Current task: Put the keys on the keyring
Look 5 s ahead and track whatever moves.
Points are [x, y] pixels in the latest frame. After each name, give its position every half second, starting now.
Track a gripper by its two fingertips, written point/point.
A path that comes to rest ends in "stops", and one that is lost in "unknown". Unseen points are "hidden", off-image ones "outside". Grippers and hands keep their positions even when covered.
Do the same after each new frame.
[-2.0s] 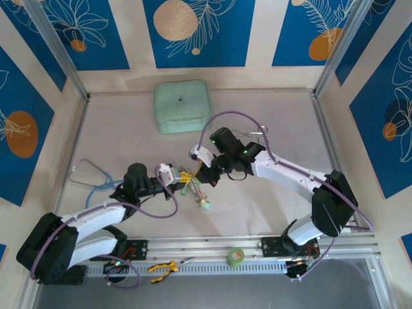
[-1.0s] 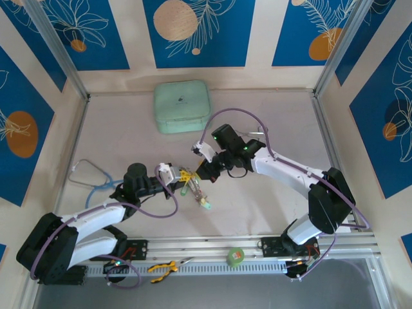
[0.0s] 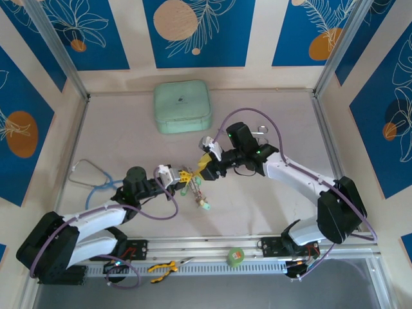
robot's right gripper: [197, 173]/[199, 165] [196, 182]/[198, 174] [196, 178]/[197, 171] [195, 177]/[195, 173] [195, 176]/[195, 176] [195, 177]/[195, 177] [198, 176]/[198, 169] [195, 177]/[195, 172] [193, 178]/[193, 174] [192, 177]/[192, 177] [192, 178]/[192, 178]

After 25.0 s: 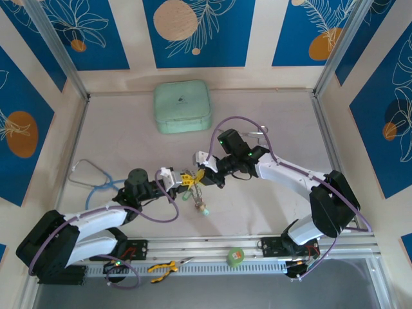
large metal keyring with tagged keys: [196, 190] [196, 191] [197, 191] [196, 190] [196, 189] [195, 189] [195, 188] [195, 188] [195, 188] [194, 187] [187, 182]
robot's left gripper: [193, 180]/[193, 180] [193, 179]/[194, 182] [193, 180]/[193, 181] [193, 179]/[193, 179] [193, 179]/[193, 179] [193, 179]/[194, 180] [193, 178]/[194, 179] [194, 177]/[194, 177] [193, 177]/[193, 177] [191, 175]/[192, 177] [173, 160]/[185, 177]
robot's right gripper: [196, 181]/[196, 181] [197, 182]/[197, 182] [199, 182]/[198, 177] [201, 182]/[201, 176] [199, 181]/[199, 177] [199, 181]/[199, 181] [202, 184]/[202, 178] [197, 185]/[197, 179] [198, 181]/[198, 181] [200, 176]/[200, 176] [196, 171]/[196, 171]

